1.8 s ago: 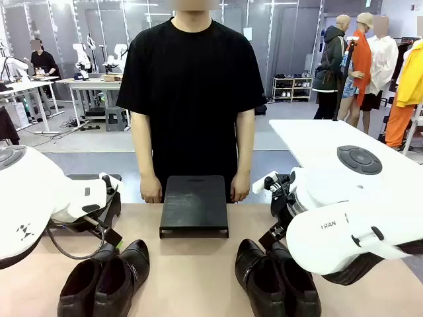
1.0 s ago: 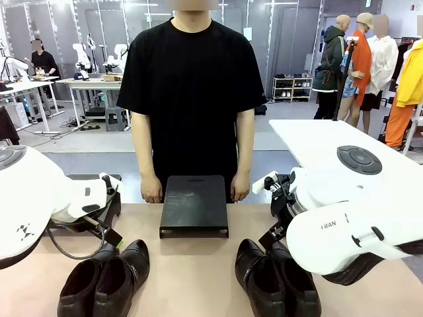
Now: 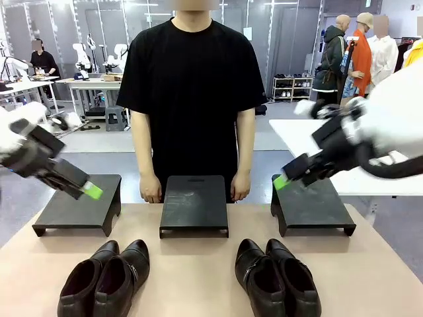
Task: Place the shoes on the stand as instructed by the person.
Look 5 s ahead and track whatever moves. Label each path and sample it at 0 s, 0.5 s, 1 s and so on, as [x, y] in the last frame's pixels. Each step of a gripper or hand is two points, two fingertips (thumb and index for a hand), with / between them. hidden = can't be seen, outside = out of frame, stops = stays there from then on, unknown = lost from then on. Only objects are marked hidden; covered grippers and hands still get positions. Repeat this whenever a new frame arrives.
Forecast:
hand on the left: [160, 199]/[157, 203] [163, 198]/[159, 203] [165, 197]/[162, 202] [164, 193]/[161, 197] [128, 91]/[120, 85] [125, 137]/[104, 144] [118, 156]/[93, 166] [124, 156]/[99, 166] [132, 151]/[107, 162] [138, 148]/[113, 158] [135, 148]/[111, 159]
hand on the right: [232, 197]/[235, 201] [234, 196]/[238, 200] [238, 196]/[241, 200] [245, 198]/[248, 202] [234, 199]/[238, 203] [226, 196]/[230, 201] [224, 193]/[227, 198] [227, 195]/[231, 201] [242, 197]/[246, 202] [252, 199]/[256, 204] [248, 200]/[252, 204]
robot's left gripper: [94, 196]/[80, 196] outside outside outside outside outside outside outside [19, 189]/[17, 204] [82, 237]/[55, 239] [84, 276]/[49, 268]
robot's right gripper: [307, 183]/[283, 181] [406, 186]/[398, 167] outside outside stops

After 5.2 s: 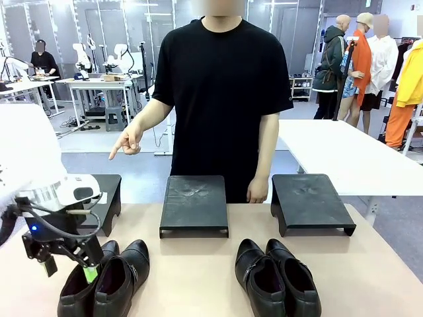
pair of black dress shoes: [104, 281] [104, 281] [104, 281] [102, 277] [100, 270] [93, 251] [77, 219] [74, 214] [70, 199] [72, 186] [83, 179]
hand on the left: [134, 148]/[110, 159] [134, 149]/[110, 160] [136, 148]/[112, 160] [136, 147]/[112, 159] [136, 146]/[111, 158] [135, 145]/[111, 157] [135, 144]/[111, 156] [137, 143]/[112, 154] [140, 141]/[114, 151] [139, 137]/[112, 146] [137, 132]/[110, 141]
robot's left gripper: [91, 282]/[55, 275] [116, 278]/[80, 275] [110, 286]/[90, 285] [106, 292]/[97, 291] [103, 291]/[100, 290] [92, 253]/[89, 252] [73, 218]/[70, 218] [74, 224]/[71, 223] [64, 196]/[61, 196] [68, 185]/[66, 185] [81, 182]/[79, 182]

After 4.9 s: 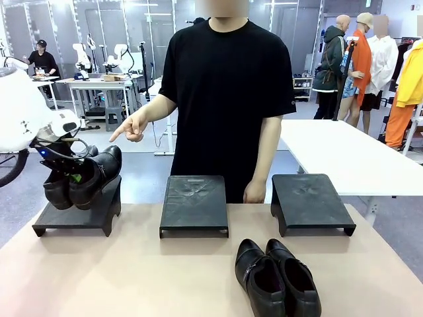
pair of black dress shoes: [82, 178] [85, 185] [85, 191] stops
hand on the left: [137, 133]/[110, 141] [138, 131]/[111, 140] [138, 135]/[112, 145] [144, 138]/[126, 147] [160, 156]/[149, 163] [181, 182]/[176, 187] [192, 185]/[187, 190] [194, 185]/[188, 190] [176, 191]/[171, 196] [168, 199]/[163, 204] [161, 202]/[156, 210]
hand on the right: [245, 201]/[249, 206] [243, 201]/[248, 206] [244, 200]/[248, 205] [244, 199]/[248, 204] [247, 198]/[250, 203] [254, 197]/[256, 202] [262, 196]/[264, 201] [264, 195]/[266, 200] [252, 193]/[255, 197] [241, 190]/[243, 194] [233, 188]/[234, 193]
robot's left gripper: [79, 181]/[77, 181] [81, 188]/[79, 187] [85, 194]/[76, 193] [88, 189]/[69, 187] [90, 185]/[65, 184] [90, 185]/[64, 183] [90, 185]/[64, 183] [90, 184]/[64, 183] [55, 166]/[34, 177] outside outside

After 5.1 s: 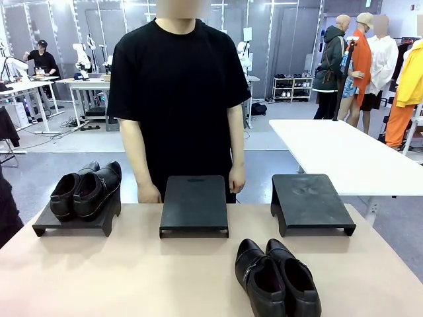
hand on the left: [160, 202]/[154, 210] [158, 202]/[152, 210] [153, 202]/[147, 211] [148, 202]/[142, 210] [149, 201]/[144, 210] [159, 201]/[154, 208] [169, 200]/[164, 206] [172, 198]/[166, 203] stops
hand on the right: [231, 188]/[233, 193] [266, 109]/[278, 109] [263, 88]/[274, 81] [256, 133]/[274, 140] [253, 144]/[273, 154] [256, 142]/[276, 154] [261, 141]/[279, 154] stops
robot's right gripper: outside outside outside outside outside [422, 193]/[392, 175] [349, 212]/[314, 203] [309, 247]/[272, 243] [299, 267]/[262, 264] [298, 278]/[262, 276] [289, 292]/[268, 291]

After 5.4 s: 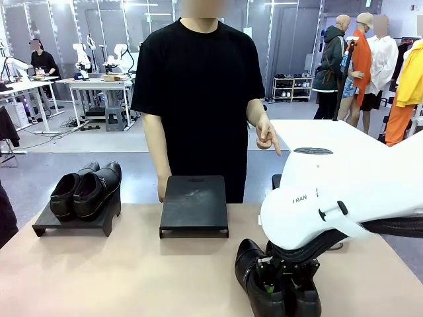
pair of black dress shoes: [278, 281] [277, 281] [282, 256] [323, 212] [340, 203] [343, 204] [342, 189] [331, 181] [318, 178] [310, 182] [309, 184]
robot's right gripper: [291, 295]/[269, 296] [282, 295]/[278, 295] [285, 270]/[282, 270] [332, 216]/[329, 216] [348, 211]/[345, 211] [349, 216]/[346, 216] [348, 197]/[345, 196] [340, 184]/[338, 184] [323, 186]/[321, 186] [316, 191]/[314, 191] [315, 193]/[312, 193]

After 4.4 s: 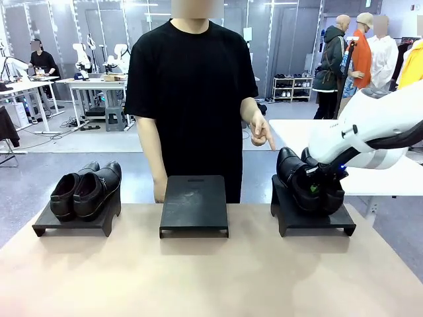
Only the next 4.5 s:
hand on the left: [169, 199]/[164, 205] [169, 199]/[164, 205] [170, 199]/[165, 204] [172, 198]/[167, 204] [176, 196]/[171, 202] [181, 194]/[175, 199] [184, 191]/[178, 197] [180, 191]/[174, 196] [176, 190]/[170, 196] [158, 192]/[152, 197]
hand on the right: [256, 135]/[274, 150] [258, 137]/[276, 151] [260, 138]/[277, 153] [258, 140]/[275, 155] [254, 153]/[267, 165] [251, 172]/[259, 180] [248, 188]/[252, 191] [248, 188]/[252, 191] [248, 188]/[251, 191] [233, 190]/[236, 194]
robot's right gripper: [316, 190]/[314, 190] [315, 193]/[313, 193] [322, 192]/[306, 192] [325, 188]/[304, 187] [329, 187]/[302, 186] [328, 187]/[302, 186] [328, 187]/[302, 186] [331, 183]/[305, 178] [391, 211]/[385, 193] outside

